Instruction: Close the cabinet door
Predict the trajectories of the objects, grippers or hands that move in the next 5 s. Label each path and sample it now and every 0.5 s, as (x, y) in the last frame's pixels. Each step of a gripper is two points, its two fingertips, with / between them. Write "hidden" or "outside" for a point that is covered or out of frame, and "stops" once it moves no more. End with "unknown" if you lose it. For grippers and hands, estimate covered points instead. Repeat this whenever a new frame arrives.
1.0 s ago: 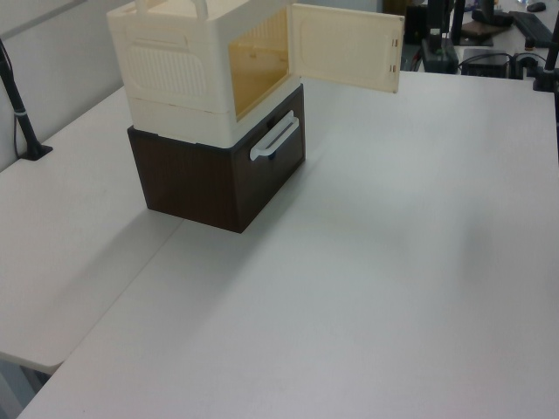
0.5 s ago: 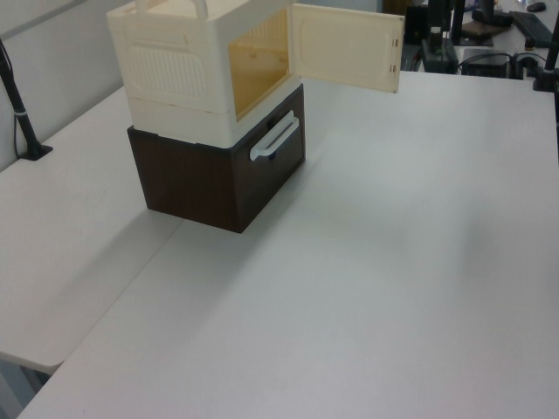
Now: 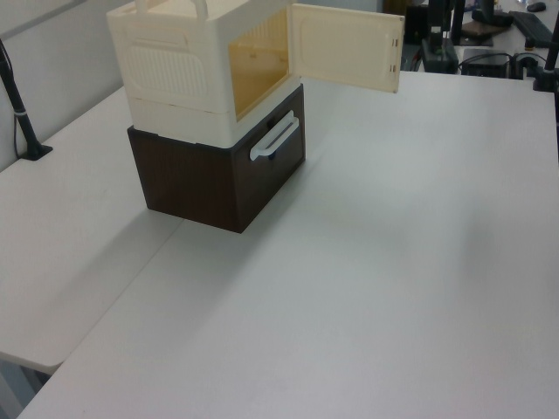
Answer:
cream cabinet door with orange handle: (344, 47) (344, 47) (344, 47) (344, 47) (344, 47) (341, 50) (330, 56) (301, 62) (275, 64) (265, 61) (261, 60)
gripper: (445, 31)/(437, 45) (445, 32)/(437, 46) (441, 44)/(440, 47) (441, 47)/(443, 48) (402, 37)/(404, 39) (376, 46)/(378, 48) (349, 54)/(350, 56) (316, 71)/(316, 72) (274, 84)/(274, 86) (252, 80)/(251, 81) (244, 74)/(243, 75)

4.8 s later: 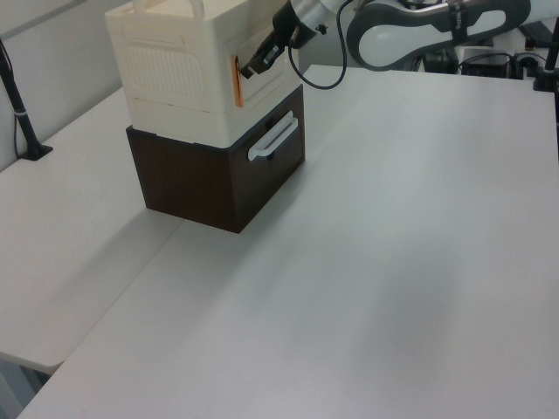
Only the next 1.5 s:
gripper: (245, 74)/(245, 75) (250, 75)/(250, 76) (326, 80)/(323, 84) (409, 58)/(401, 74)

